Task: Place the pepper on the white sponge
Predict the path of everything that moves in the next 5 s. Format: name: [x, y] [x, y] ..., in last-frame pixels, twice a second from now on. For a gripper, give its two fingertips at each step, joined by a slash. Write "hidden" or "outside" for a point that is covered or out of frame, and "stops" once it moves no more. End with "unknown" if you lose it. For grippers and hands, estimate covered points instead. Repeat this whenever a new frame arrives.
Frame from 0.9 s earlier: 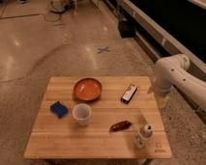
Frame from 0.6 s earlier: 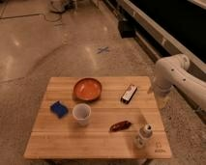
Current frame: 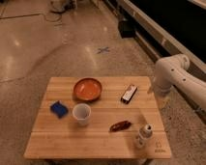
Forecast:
dark red pepper: [121, 126] [121, 126] [121, 126] [121, 126] [121, 126] [121, 126] [121, 126] [121, 126] [120, 126] [121, 127] [116, 119]
robot's right gripper: [158, 107]/[146, 92] [158, 107]/[146, 92] [158, 107]/[146, 92] [143, 112]/[131, 98] [132, 119]/[120, 106] [129, 125]/[117, 112] [129, 128]/[117, 114] [128, 129]/[116, 116] [124, 125]/[119, 121] [122, 123]/[121, 122] [117, 115]/[116, 115]

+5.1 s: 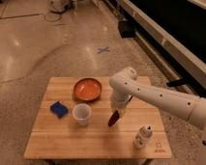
dark red pepper: [115, 117] [103, 106] [96, 104] [94, 103] [86, 100] [73, 96] [66, 98] [62, 101] [60, 107] [59, 106] [57, 106]
robot's right gripper: [115, 112]/[114, 112] [103, 101]/[101, 101] [94, 99]/[93, 98] [94, 99]/[93, 98] [85, 96]/[84, 95] [70, 92]/[69, 92] [62, 92]/[61, 92] [61, 97]/[60, 97] [58, 102]/[57, 102] [61, 104]/[52, 103] [65, 103]/[45, 102]

